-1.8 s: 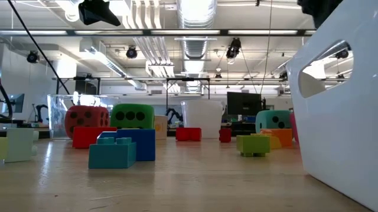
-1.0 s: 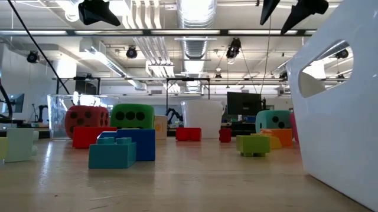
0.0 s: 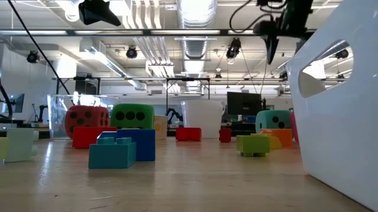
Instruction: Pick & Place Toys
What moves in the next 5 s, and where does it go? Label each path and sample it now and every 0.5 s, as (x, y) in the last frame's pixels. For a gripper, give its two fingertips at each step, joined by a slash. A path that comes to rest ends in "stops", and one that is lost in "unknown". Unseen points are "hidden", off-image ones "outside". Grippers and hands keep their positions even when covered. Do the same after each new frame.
teal foam die: (274, 125) (273, 125) (270, 125) (261, 124) (259, 123) (255, 102) (242, 64) (227, 29) (222, 12) (205, 6) (186, 0)
robot's left gripper: (120, 24)/outside (120, 24)/outside (120, 24)/outside (120, 24)/outside (120, 24)/outside (120, 24)/outside (131, 24)/outside (166, 12)/outside (166, 15)/outside stops
robot's right gripper: (271, 68)/(293, 71) (271, 97)/(294, 103) (268, 113)/(291, 121) (256, 122)/(274, 132) (260, 121)/(269, 126) (258, 91)/(262, 95) (252, 57)/(255, 61) (239, 26)/(240, 30) (236, 9)/(236, 12) (222, 3)/(222, 7) outside

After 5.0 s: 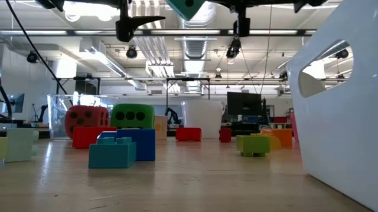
teal foam die: (186, 0) (170, 0) (170, 0) (171, 0) hidden hidden (155, 1) (137, 19) (122, 46) (110, 66) (104, 77)
robot's left gripper: (167, 15)/outside outside outside outside outside outside outside (125, 17)/(127, 10) (110, 41)/(113, 37) (100, 59)/(103, 56) (97, 67)/(100, 66)
robot's right gripper: outside outside outside outside/(179, 1) outside/(188, 0) outside/(204, 8) outside/(216, 15) outside/(218, 19) stops

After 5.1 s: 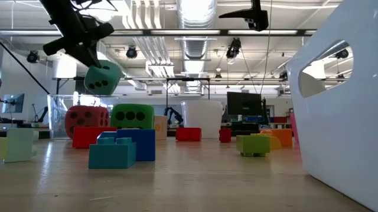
teal foam die: (103, 78) (103, 89) (104, 100) (105, 110) (104, 117) (103, 122) stops
robot's left gripper: (95, 69)/(98, 68) (99, 81)/(101, 81) (101, 92)/(101, 92) (100, 102)/(101, 102) (101, 108)/(101, 108) (99, 108)/(102, 108) (94, 106)/(106, 109) (100, 101)/(114, 103) (101, 92)/(115, 92) (102, 62)/(106, 47) (89, 72)/(85, 60)
robot's right gripper: outside/(220, 18) outside/(220, 18) outside/(221, 22) outside/(222, 27) stops

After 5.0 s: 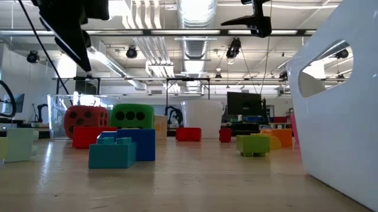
red toy brick: (94, 138) (94, 138) (94, 138) (95, 137) (98, 135) (101, 83) hidden hidden hidden hidden hidden
robot's left gripper: (89, 72)/(85, 60) (93, 90)/(85, 79) (98, 118)/(88, 115) (97, 141)/(86, 148) (98, 144)/(92, 149) (96, 105)/(90, 103) outside outside outside outside outside
robot's right gripper: outside/(222, 26) outside/(222, 26) outside/(222, 26) outside/(222, 24) outside/(222, 23) outside/(221, 21) outside outside outside outside outside

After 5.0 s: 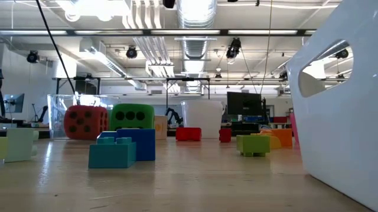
robot's left gripper: outside outside outside outside outside (167, 8)/outside (163, 16)/outside (160, 21)/outside (157, 25)/outside stops
robot's right gripper: outside outside outside outside outside (275, 1)/(280, 10) (329, 41)/(337, 45) (351, 70)/(360, 73) (367, 109)/(377, 109) (358, 105)/(370, 107) (372, 108)/outside

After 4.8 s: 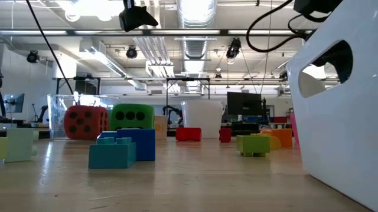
robot's left gripper: (157, 24)/outside (157, 25)/outside (157, 25)/outside (156, 25)/outside (156, 25)/outside (156, 25)/outside (150, 30)/outside (146, 30)/outside (128, 11)/outside outside outside
robot's right gripper: (357, 100)/(364, 103) (377, 128)/outside (365, 147)/(377, 146) (364, 148)/(377, 147) (352, 149)/outside (348, 144)/outside (323, 77)/(359, 87) (279, 69)/(301, 76) (260, 84)/(278, 91) (259, 112)/(276, 114) (263, 131)/(285, 129)

